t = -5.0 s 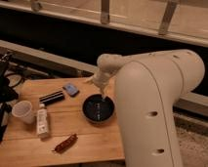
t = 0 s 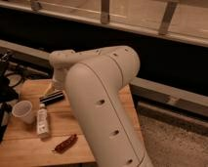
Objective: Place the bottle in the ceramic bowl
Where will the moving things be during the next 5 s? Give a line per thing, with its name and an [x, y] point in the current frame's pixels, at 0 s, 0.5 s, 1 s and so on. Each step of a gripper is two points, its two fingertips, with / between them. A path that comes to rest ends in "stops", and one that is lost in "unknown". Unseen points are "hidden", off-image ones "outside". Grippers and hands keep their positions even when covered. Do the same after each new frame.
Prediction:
robot's right gripper: [47, 98]/[71, 99] [42, 108]/[66, 103] [41, 111]/[66, 108] [38, 118]/[64, 114] [36, 120]/[63, 116] [33, 123]/[59, 118] [29, 125]/[56, 118] [29, 126]/[55, 118] [34, 127]/[57, 120] [42, 125]/[49, 123] [38, 127]/[52, 123]

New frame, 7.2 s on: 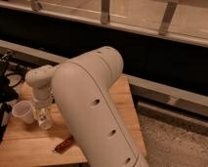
white plastic bottle: [42, 116] [40, 115] [42, 116] [44, 120] [46, 123] [48, 127] [51, 128] [56, 125] [60, 122] [64, 119] [68, 116]
robot's right gripper: [40, 118]/[45, 117] [32, 120]/[48, 114] [30, 121]/[50, 115] [36, 127]/[55, 121] [36, 128]/[55, 121] [40, 131]/[59, 125] [45, 126]/[52, 124] [47, 121]/[49, 121] [47, 118]/[49, 117] [48, 119]/[49, 118] [49, 116]/[51, 115]

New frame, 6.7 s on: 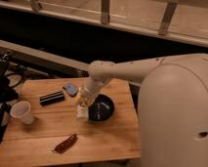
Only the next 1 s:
white plastic bottle: [83, 107] [87, 110] [86, 110]
robot's right gripper: [80, 104]/[82, 105] [85, 106]/[86, 106] [85, 106]/[86, 106]

